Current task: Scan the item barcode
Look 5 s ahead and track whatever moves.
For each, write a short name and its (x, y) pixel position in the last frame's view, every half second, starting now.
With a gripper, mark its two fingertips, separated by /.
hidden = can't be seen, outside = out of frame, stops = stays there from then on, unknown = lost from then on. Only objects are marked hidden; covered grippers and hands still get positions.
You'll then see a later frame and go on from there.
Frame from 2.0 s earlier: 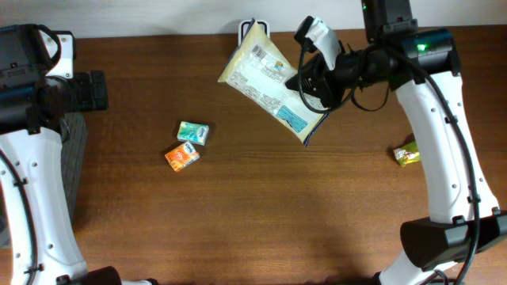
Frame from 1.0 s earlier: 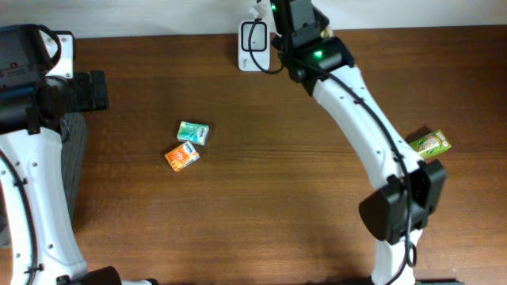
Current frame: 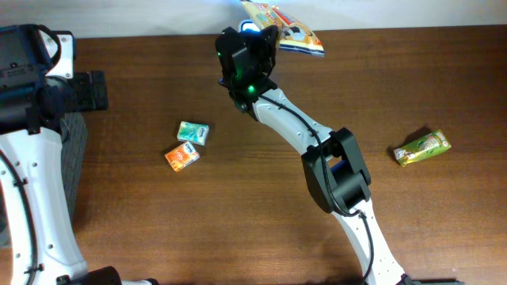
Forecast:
large cream snack bag: (282, 31) (284, 34) (296, 41) (348, 63) (401, 85) (416, 111) (406, 121) stops
teal tissue pack: (193, 133) (193, 133) (193, 133) (193, 133) (193, 133) (193, 133) (193, 133) (193, 133) (193, 133) (205, 135) (228, 142)
robot's right gripper: (274, 28)/(274, 28) (277, 35)/(277, 35) (277, 35)/(277, 35) (323, 6)/(323, 6) (400, 67)/(400, 67) (439, 117)/(443, 119) (431, 99)/(461, 122) (239, 98)/(262, 90) (181, 129)/(196, 116) (208, 138)/(221, 128) (216, 115)/(235, 107)

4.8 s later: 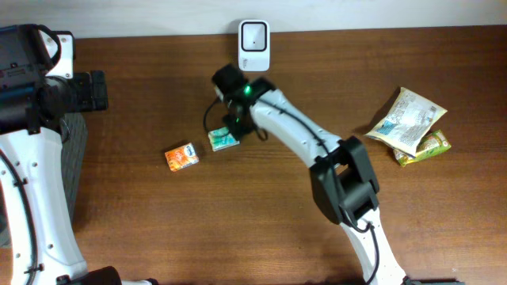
teal tissue pack: (223, 139) (236, 146) (247, 152) (250, 153) (250, 153) (250, 153) (250, 148) (250, 146) (249, 146) (250, 141) (257, 122)
robot's right gripper: (236, 130)/(253, 119) (191, 126)/(208, 121) (231, 144)/(250, 140) (249, 169)/(249, 169) (274, 152)/(274, 152) (258, 156)/(260, 155) (263, 158)/(265, 158) (260, 139)/(276, 138) (256, 145)/(267, 148) (256, 145)/(256, 145) (279, 109)/(279, 109)

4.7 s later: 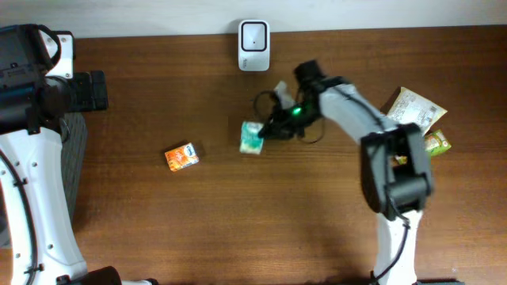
teal tissue pack: (252, 138) (260, 111) (268, 85) (268, 47) (256, 52) (272, 52) (270, 40) (263, 30) hidden hidden hidden
robot's right gripper: (260, 136)/(260, 136) (280, 104)/(280, 104) (280, 91)/(280, 91) (278, 46)/(278, 46) (264, 48)/(264, 48) (285, 67)/(285, 67) (264, 19)/(264, 19) (265, 28)/(265, 28) (263, 28)/(263, 27) (272, 31)/(272, 31) (353, 99)/(353, 99)

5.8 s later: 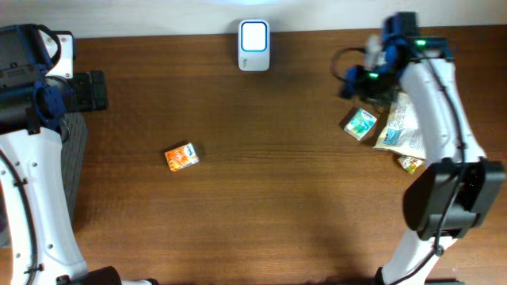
orange tissue pack: (181, 157) (181, 157) (181, 157) (181, 155) (241, 162) (250, 183) (254, 192) (250, 171) (242, 146) (238, 121) (254, 91)
robot's right gripper: (341, 95)/(362, 100) (180, 139)/(198, 127) (184, 151)/(198, 140) (187, 146)/(188, 146) (249, 153)/(250, 152) (256, 176)/(270, 158) (253, 192)/(256, 177) (253, 181)/(253, 181) (269, 131)/(269, 131) (246, 117)/(246, 117) (262, 85)/(262, 85)

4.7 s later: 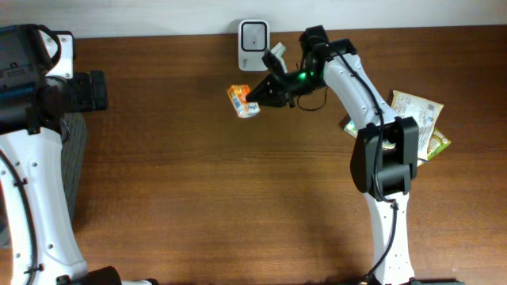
orange tissue pack: (243, 101) (261, 85) (281, 131) hidden (263, 135) (272, 135) (267, 137) (263, 138) (261, 139) (266, 130) hidden
robot's right gripper: (248, 100)/(248, 100) (265, 87)/(266, 87) (285, 126)/(285, 126) (263, 138)/(265, 136) (244, 148)/(262, 136) (259, 124)/(281, 118) (278, 122)/(291, 120) (273, 131)/(283, 132) (263, 141)/(270, 142) (272, 132)/(272, 132) (262, 23)/(262, 23)

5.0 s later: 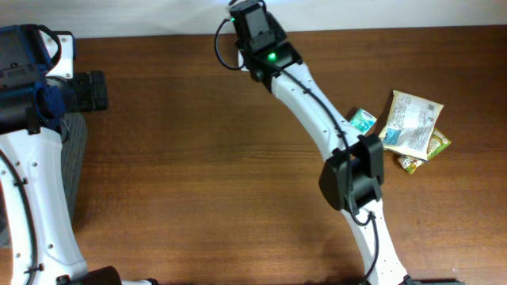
orange tissue pack: hidden hidden hidden hidden (338, 92) (369, 139) (365, 141) (365, 140) hidden (365, 140) (365, 140)
robot's right gripper: (262, 23)/(262, 23) (265, 26)/(265, 26) (260, 26)/(260, 26) (264, 31)/(264, 31) (355, 96)/(356, 96) (375, 141)/(376, 142) (364, 138)/(386, 144) (349, 121)/(377, 122) (344, 133)/(393, 130) (360, 114)/(412, 111) (416, 118)/(469, 127)

